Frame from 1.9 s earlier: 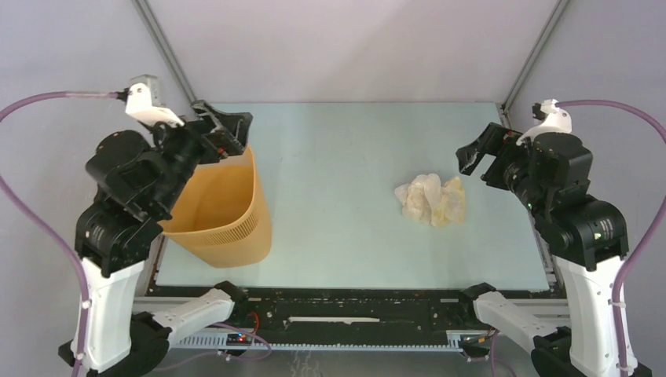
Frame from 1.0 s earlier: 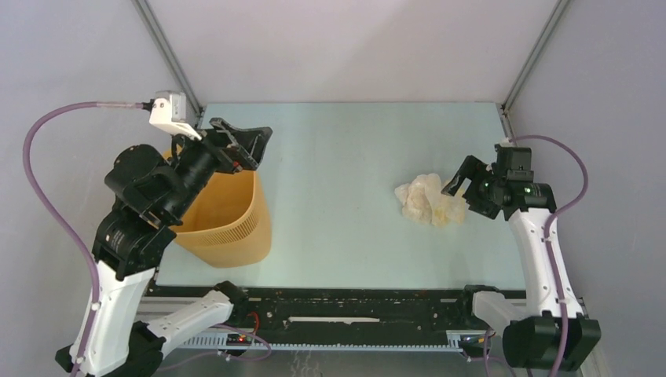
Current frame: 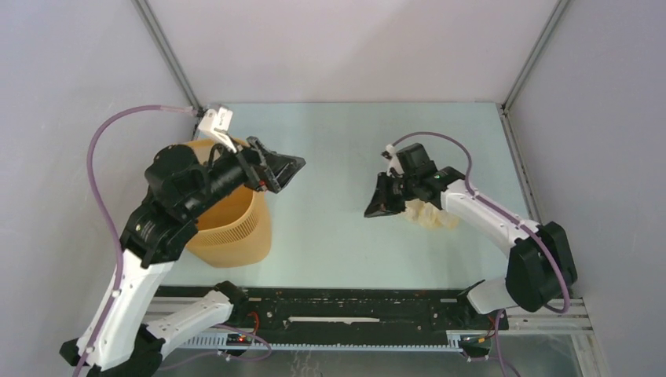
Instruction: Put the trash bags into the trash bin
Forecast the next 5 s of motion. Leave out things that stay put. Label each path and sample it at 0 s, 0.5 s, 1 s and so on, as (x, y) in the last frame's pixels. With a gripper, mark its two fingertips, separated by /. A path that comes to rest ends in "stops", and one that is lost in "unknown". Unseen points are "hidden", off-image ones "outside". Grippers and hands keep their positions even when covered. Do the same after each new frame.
translucent trash bag with yellow rim: (432, 200) (425, 201) (409, 203) (393, 205) (376, 208) (371, 222) (364, 230) (349, 208) (353, 205) (356, 199) (357, 192)
robot's left gripper: (280, 153)/(305, 158) (295, 151)/(319, 158) (295, 154)/(318, 164) (317, 160)/(340, 170) (335, 182)/(360, 189) (352, 203)/(369, 208) (364, 200)/(364, 200) (348, 171)/(348, 171) (352, 167)/(352, 167) (352, 163)/(352, 163) (321, 150)/(321, 150)
robot's right gripper: (366, 214)/(368, 214) (401, 188)/(429, 196) (420, 192)/(441, 200) (387, 199)/(387, 199) (370, 187)/(370, 187) (372, 191)/(372, 191) (382, 191)/(392, 204) (392, 231)/(416, 227) (386, 218)/(411, 197) (355, 228)/(371, 202) (400, 182)/(400, 182)

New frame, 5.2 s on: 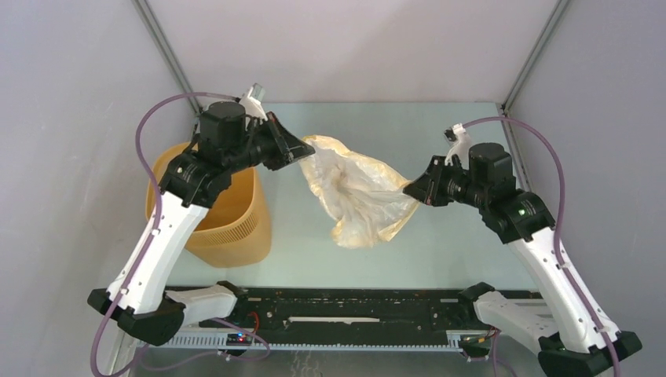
translucent trash bag with yellow rim: (358, 192) (334, 203) (341, 198) (345, 201) (353, 213) (374, 205) (375, 220) (384, 219) (386, 200) (391, 197) (403, 190)
robot's left gripper: (313, 149)/(313, 149) (324, 152)/(324, 152) (326, 149)/(326, 149) (324, 151)/(329, 149) (297, 191)/(319, 189) (293, 221)/(315, 216) (301, 217)/(324, 210) (305, 228)/(327, 221) (313, 211)/(332, 202) (322, 188)/(332, 181) (332, 177)/(342, 169)
robot's right gripper: (404, 190)/(406, 190) (373, 224)/(389, 214) (357, 229)/(373, 215) (369, 206)/(369, 206) (383, 190)/(383, 190) (391, 198)/(391, 198) (403, 209)/(403, 209) (402, 199)/(402, 199) (408, 183)/(408, 183) (410, 171)/(410, 171) (413, 161)/(413, 161)

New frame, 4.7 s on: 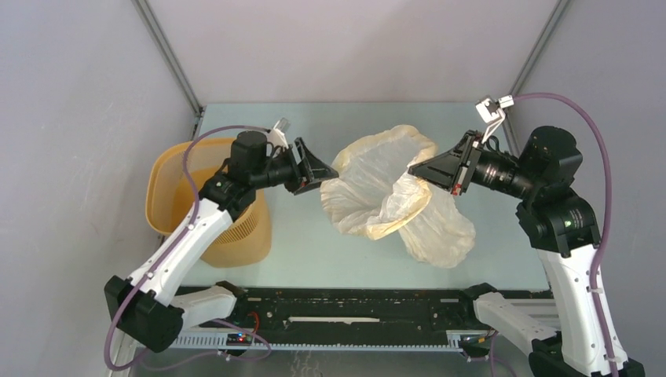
translucent trash bag with yellow rim: (398, 195) (407, 185) (402, 170) (381, 143) (366, 135) (366, 150) (357, 104) (364, 126) (359, 75) (358, 117) (356, 147)
robot's left gripper: (326, 182)/(337, 173) (338, 168)/(346, 162) (332, 165)/(348, 152) (325, 145)/(333, 135) (313, 120)/(318, 116) (316, 129)/(316, 129) (323, 47)/(323, 47) (324, 170)/(324, 170) (302, 45)/(302, 45) (317, 180)/(317, 180) (285, 96)/(285, 96)
robot's right gripper: (411, 167)/(411, 167) (415, 153)/(415, 153) (411, 133)/(411, 133) (404, 111)/(404, 111) (403, 112)/(403, 112) (410, 140)/(410, 140) (406, 66)/(406, 66) (397, 189)/(397, 189) (420, 79)/(420, 79) (394, 209)/(394, 209) (420, 130)/(420, 130)

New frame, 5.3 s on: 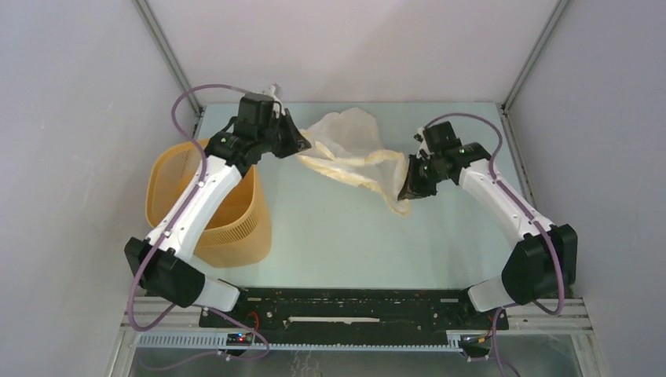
translucent trash bag with yellow rim: (354, 154) (352, 117) (353, 133) (344, 151) (337, 167) (330, 168) (324, 167) (326, 166) (330, 164) (337, 164) (374, 164)
robot's left gripper: (309, 143)/(309, 143) (298, 101)/(298, 101) (315, 73)/(315, 73) (305, 148)/(305, 148) (307, 112)/(307, 112) (338, 127)/(338, 127) (341, 127)/(341, 127) (337, 127)/(337, 127) (351, 124)/(351, 124) (351, 135)/(357, 132) (290, 138)/(313, 133)
robot's right gripper: (399, 196)/(399, 196) (410, 132)/(410, 132) (399, 104)/(399, 104) (392, 202)/(392, 202) (375, 151)/(375, 151) (328, 155)/(335, 153) (316, 159)/(337, 156) (316, 160)/(339, 152) (316, 163)/(339, 154) (333, 156)/(333, 156) (369, 157)/(369, 157)

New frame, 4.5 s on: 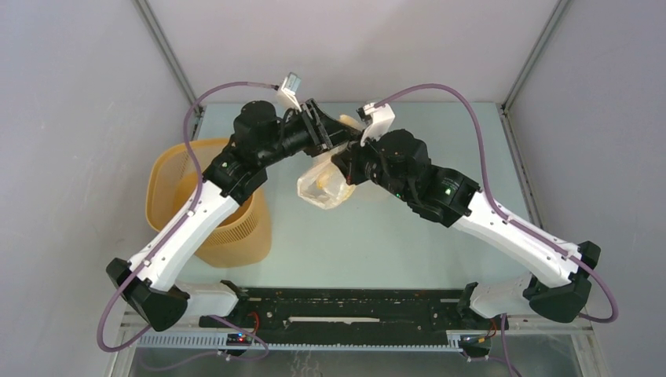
translucent trash bag with yellow rim: (338, 165) (376, 164) (412, 168) (428, 169) (446, 159) (465, 133) (458, 99) (404, 84) (342, 103) (386, 121) (367, 131)
orange plastic trash bin: (211, 203) (211, 203) (213, 203) (225, 196) (284, 176) (331, 166) (340, 169) (346, 171) stops
robot's left gripper: (350, 135)/(358, 132) (286, 138)/(309, 133) (246, 170)/(272, 160) (262, 169)/(262, 169) (342, 149)/(342, 149) (383, 154)/(383, 154) (374, 143)/(393, 149) (261, 147)/(283, 147) (245, 158)/(269, 156) (255, 132)/(282, 129) (308, 120)/(334, 116)
robot's right gripper: (334, 158)/(334, 158) (373, 155)/(373, 155) (418, 145)/(418, 145) (425, 140)/(425, 140) (445, 131)/(445, 131) (502, 101)/(502, 101) (524, 68)/(524, 68) (395, 25)/(395, 25) (366, 60)/(366, 60) (431, 91)/(431, 91) (402, 98)/(402, 98)

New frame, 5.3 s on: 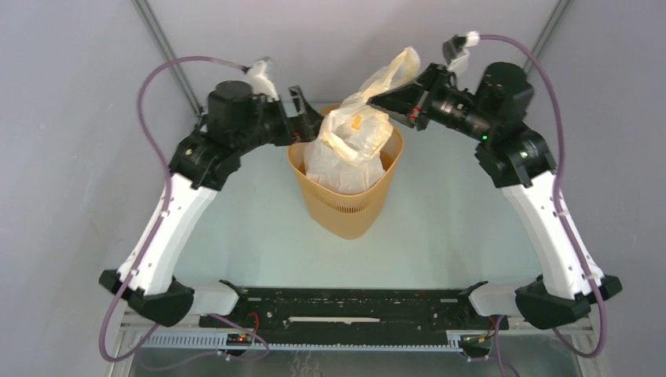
translucent trash bag with yellow rim: (356, 133) (350, 145) (350, 146) (351, 145) (358, 141) (360, 142) (354, 143) stops
robot's left gripper: (299, 125)/(327, 121) (296, 120)/(313, 123) (333, 144)/(335, 144) (322, 141)/(322, 141) (317, 137)/(326, 128) (314, 146)/(323, 137) (309, 141)/(309, 141) (302, 151)/(302, 151) stops
robot's right gripper: (370, 100)/(370, 100) (360, 121)/(360, 121) (358, 125)/(359, 125) (366, 151)/(382, 153) (369, 157)/(369, 157) (374, 163)/(374, 163) (377, 184)/(378, 184) (388, 193)/(416, 189) (344, 162)/(374, 142) (314, 162)/(345, 140) (319, 151)/(351, 137)

